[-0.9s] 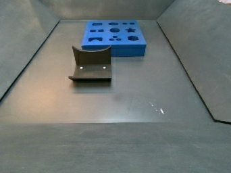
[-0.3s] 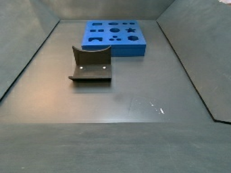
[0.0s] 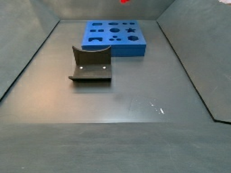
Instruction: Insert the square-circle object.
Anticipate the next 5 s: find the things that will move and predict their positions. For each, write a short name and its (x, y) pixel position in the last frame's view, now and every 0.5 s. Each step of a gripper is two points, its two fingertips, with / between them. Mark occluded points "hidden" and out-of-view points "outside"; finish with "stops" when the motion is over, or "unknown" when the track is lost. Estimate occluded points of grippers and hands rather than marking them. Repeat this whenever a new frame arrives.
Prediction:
red two-pronged square-circle peg: (125, 1) (126, 5) (127, 10) (128, 12) (132, 11) (133, 10) (129, 10) (126, 10) (131, 10) (130, 10) (128, 17)
robot gripper: outside (129, 1)/(127, 0) (128, 7)/(127, 6) (130, 10)/(128, 8) (133, 9)/(131, 8) (134, 9)/(132, 7) (130, 9)/(129, 7) (127, 9)/(126, 8) (132, 8)/(131, 7) (132, 9)/(130, 7) (128, 15)/(128, 14)

